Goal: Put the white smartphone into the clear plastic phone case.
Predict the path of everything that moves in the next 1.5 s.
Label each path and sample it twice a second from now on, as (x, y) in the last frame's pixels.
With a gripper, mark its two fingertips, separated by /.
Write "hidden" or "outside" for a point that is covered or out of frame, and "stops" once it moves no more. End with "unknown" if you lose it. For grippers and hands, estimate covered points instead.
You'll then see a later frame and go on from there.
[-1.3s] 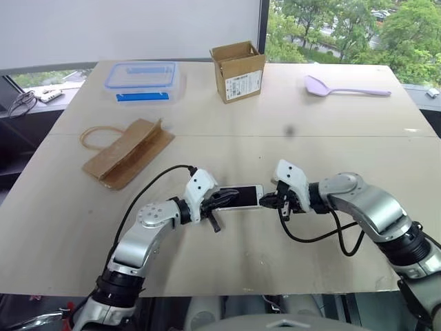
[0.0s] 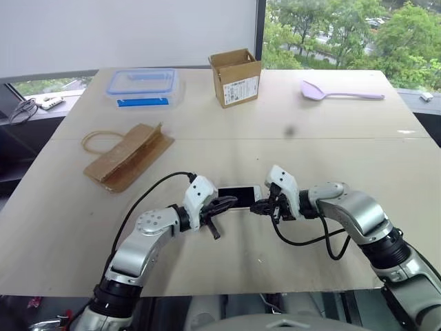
right gripper: (250, 209)/(251, 207) (251, 203)/(252, 201) (256, 196)/(257, 194) (258, 194)/(259, 192)

